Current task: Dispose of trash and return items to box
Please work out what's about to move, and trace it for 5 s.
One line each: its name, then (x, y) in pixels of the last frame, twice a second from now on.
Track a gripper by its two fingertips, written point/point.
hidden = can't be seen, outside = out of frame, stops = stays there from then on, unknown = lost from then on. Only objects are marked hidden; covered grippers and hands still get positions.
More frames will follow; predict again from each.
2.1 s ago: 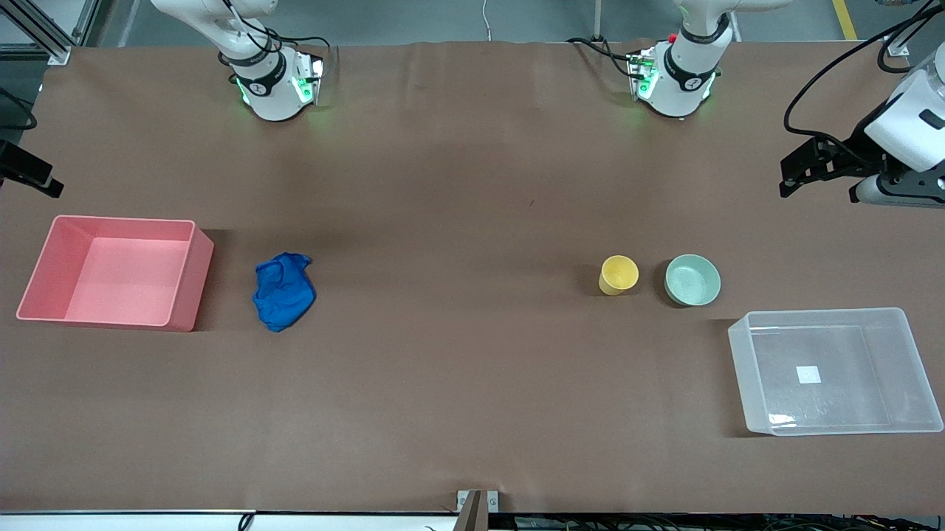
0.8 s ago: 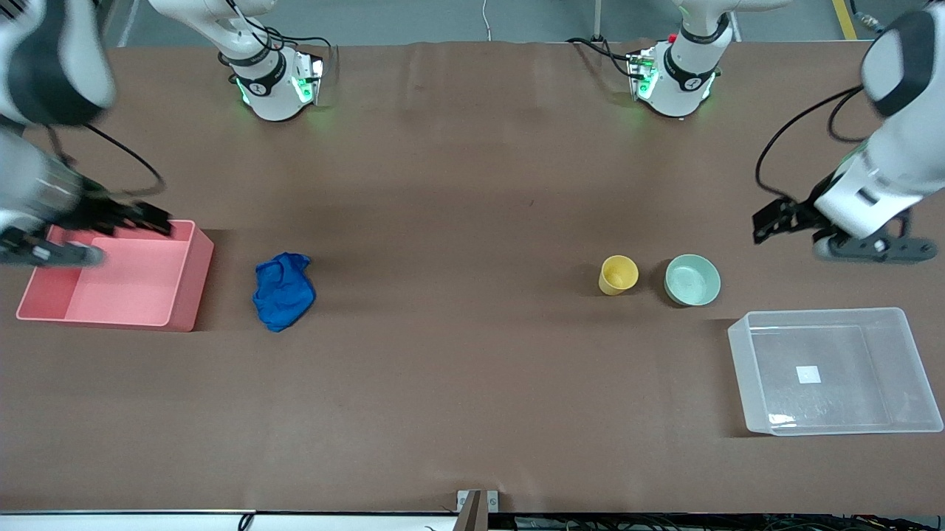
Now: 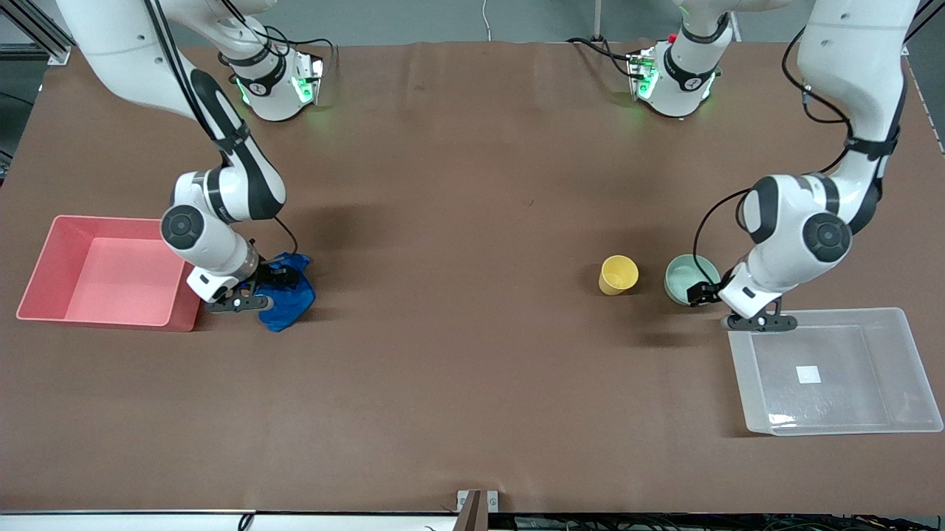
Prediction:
crumpled blue cloth: (283, 291) (285, 291) (250, 272) (164, 245) (85, 239) (117, 266) (138, 279) stops
mint green bowl: (692, 279) (694, 273) (692, 264) (686, 265) (689, 272) (741, 296) (822, 341) (827, 368) (807, 376) stops
robot's left gripper: (694, 303)/(732, 304) (688, 298)/(720, 299) (695, 287)/(727, 288) (688, 273)/(712, 274) (702, 274)/(704, 274) (760, 295)/(761, 295) (858, 349)/(860, 349) (845, 367)/(847, 367) (833, 371)/(846, 369) (812, 367)/(861, 371) (694, 300)/(736, 309)
robot's right gripper: (256, 288)/(293, 284) (273, 284)/(289, 284) (267, 275)/(273, 276) (163, 227)/(168, 228) (65, 227)/(71, 227) (113, 261)/(118, 261) (100, 272)/(133, 269) (35, 250)/(86, 251) (8, 199)/(66, 208) outside/(36, 181) outside/(42, 194)

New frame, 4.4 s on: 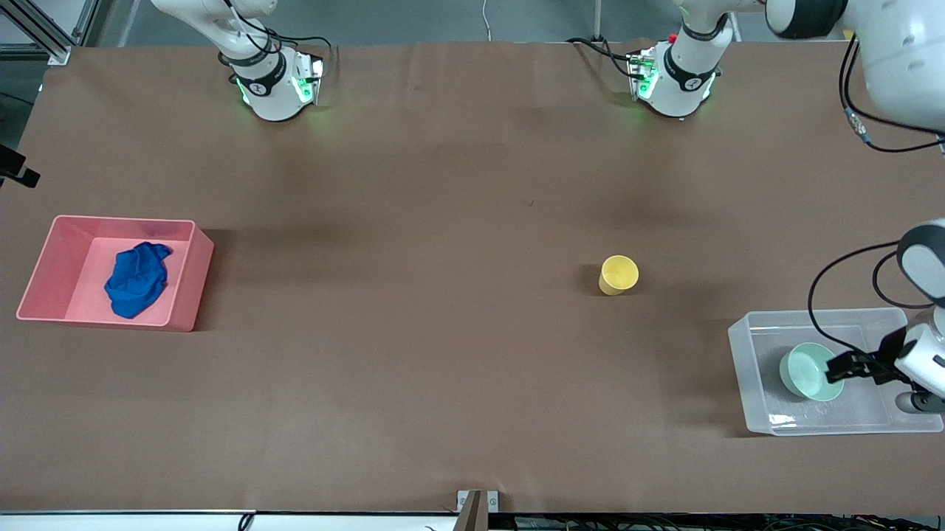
yellow cup: (619, 274) (619, 274) (619, 274) (647, 284) (677, 294) (706, 304) (765, 335) (822, 364) (812, 364) stops
robot's left gripper: (829, 378)/(871, 379) (726, 313)/(771, 321) (635, 283)/(674, 294) (619, 279)/(650, 289) (628, 289)/(631, 290) (711, 311)/(713, 312) (822, 353)/(823, 353) (836, 368)/(838, 368) (829, 373)/(857, 375) (834, 360)/(889, 363) (817, 260)/(875, 263)

